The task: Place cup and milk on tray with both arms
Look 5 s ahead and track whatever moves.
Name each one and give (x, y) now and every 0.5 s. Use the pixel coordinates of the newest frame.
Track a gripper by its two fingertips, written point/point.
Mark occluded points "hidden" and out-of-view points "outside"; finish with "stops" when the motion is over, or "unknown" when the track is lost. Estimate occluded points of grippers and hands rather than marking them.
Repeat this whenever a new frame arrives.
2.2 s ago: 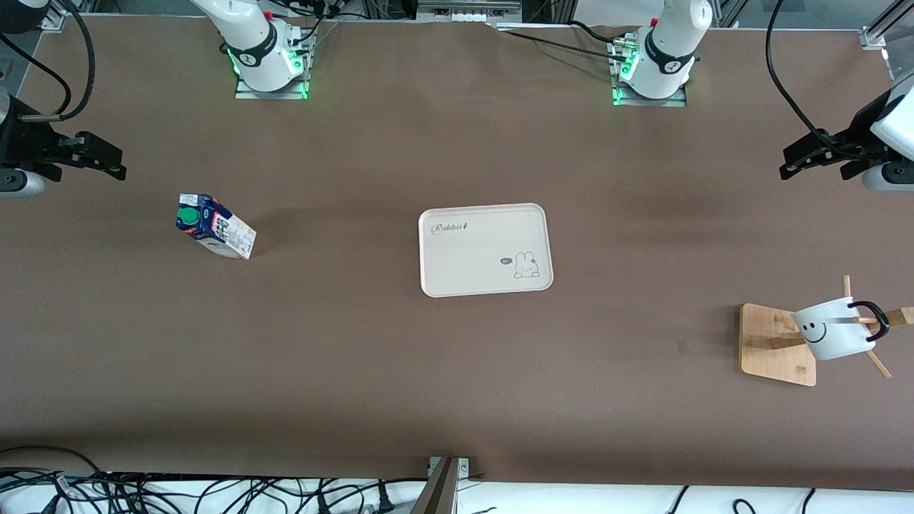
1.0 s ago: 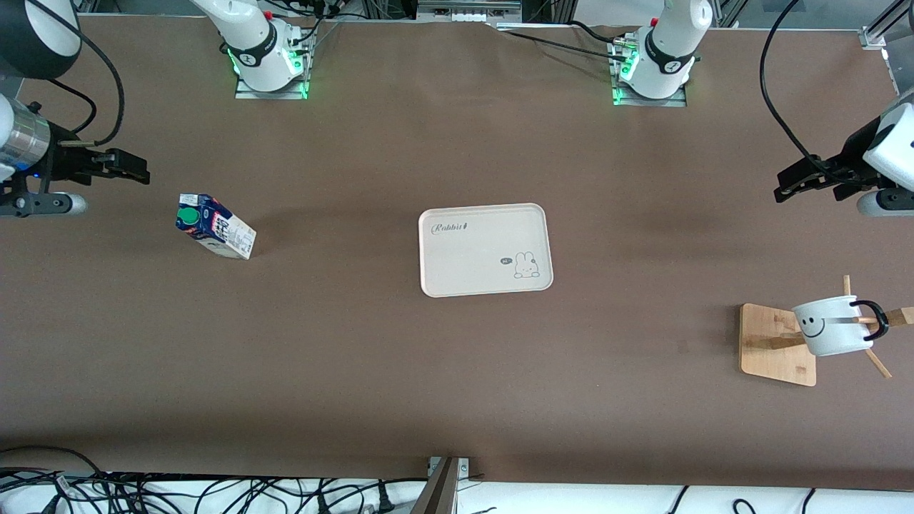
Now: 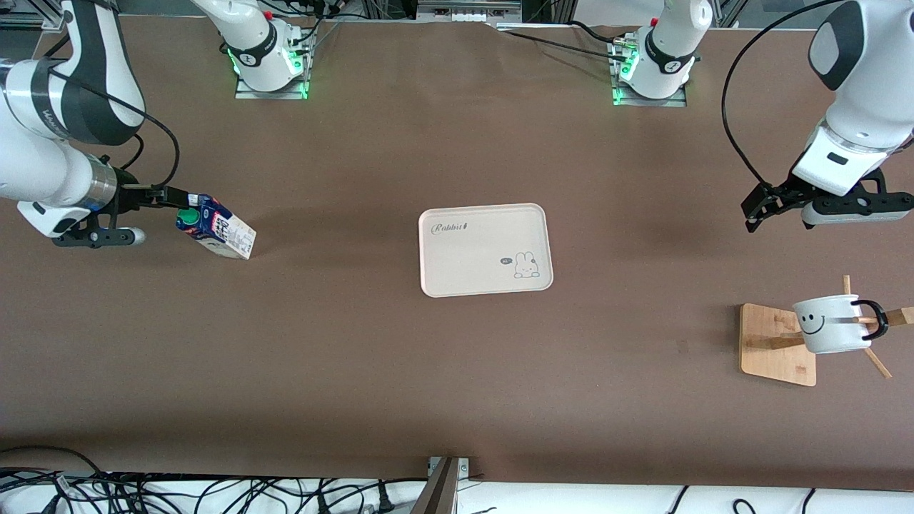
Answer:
blue and white milk carton: (216, 227) (216, 227) (216, 227) (216, 227) (216, 227) (215, 230) (219, 238) (260, 246) (320, 236) (363, 234) (402, 236)
white smiley mug: (837, 327) (837, 327) (837, 327) (837, 327) (837, 327) (837, 327) (837, 327) (838, 330) (837, 334) (812, 318) (782, 296)
robot's left gripper: (750, 229)/(803, 226) (753, 264)/(803, 261) (754, 284)/(802, 281) (761, 301)/(811, 300) (760, 309)/(810, 307) (775, 312)/(812, 311) (788, 314)/(807, 313) (797, 315)/(802, 315) (796, 317)/(801, 317) (781, 314)/(786, 314) (738, 285)/(743, 286)
robot's right gripper: (138, 205)/(184, 205) (152, 210)/(196, 209) (161, 211)/(204, 210) (167, 211)/(209, 210) (178, 211)/(209, 210) (191, 214)/(208, 213) (188, 218)/(207, 216) (227, 220)/(248, 216) (293, 207)/(314, 203) (348, 190)/(370, 186) (406, 195)/(427, 193)

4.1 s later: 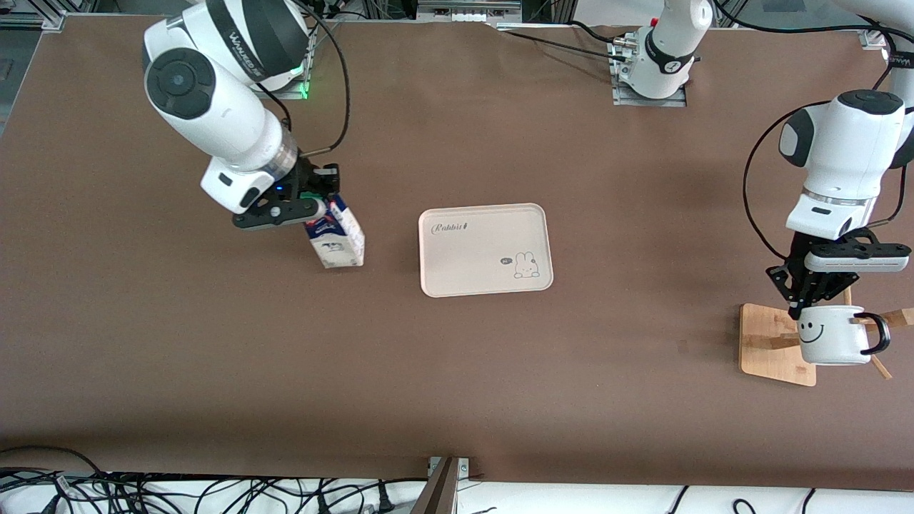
blue and white milk carton: (333, 233) (371, 235) (410, 237) (446, 238) stops
white smiley mug: (837, 336) (806, 314) (776, 292) (745, 270) (706, 253) (671, 251) (647, 243) (623, 235) (584, 233) hidden hidden
robot's left gripper: (794, 317)/(799, 317) (775, 311)/(780, 311) (730, 277)/(735, 277) (718, 242)/(722, 242) (688, 222)/(692, 222) (662, 219)/(666, 220) (646, 201)/(649, 202) (623, 202)/(626, 203) (571, 201)/(574, 202) (530, 205)/(533, 206) (520, 213)/(523, 213)
robot's right gripper: (308, 202)/(328, 198) (360, 189)/(382, 185) (412, 198)/(433, 196) (430, 212)/(451, 212) (434, 215)/(453, 215) (433, 219)/(465, 220) (430, 211)/(473, 216) (398, 198)/(444, 206) (289, 200)/(337, 211) (187, 219)/(234, 229) (127, 225)/(183, 224)

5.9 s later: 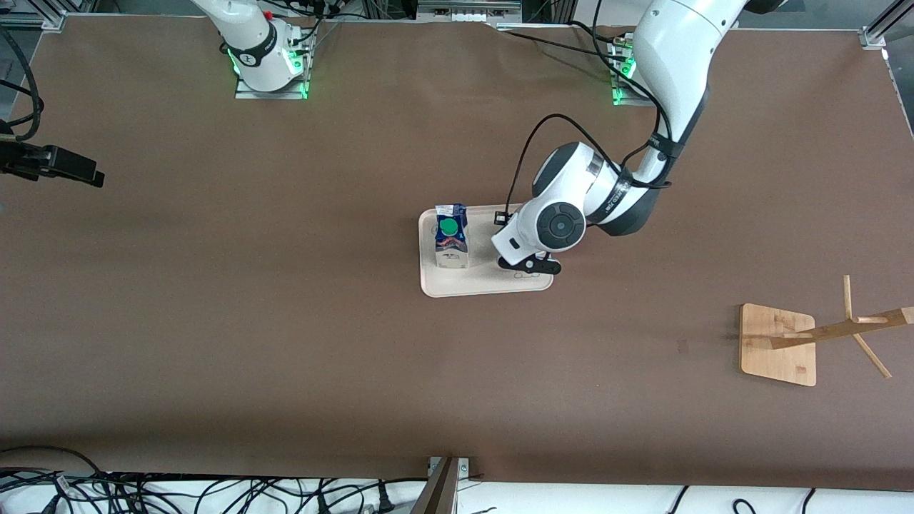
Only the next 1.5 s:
robot's left gripper: (513, 219)/(526, 221) (508, 228)/(547, 232) (602, 241)/(647, 237) (720, 191)/(774, 186)

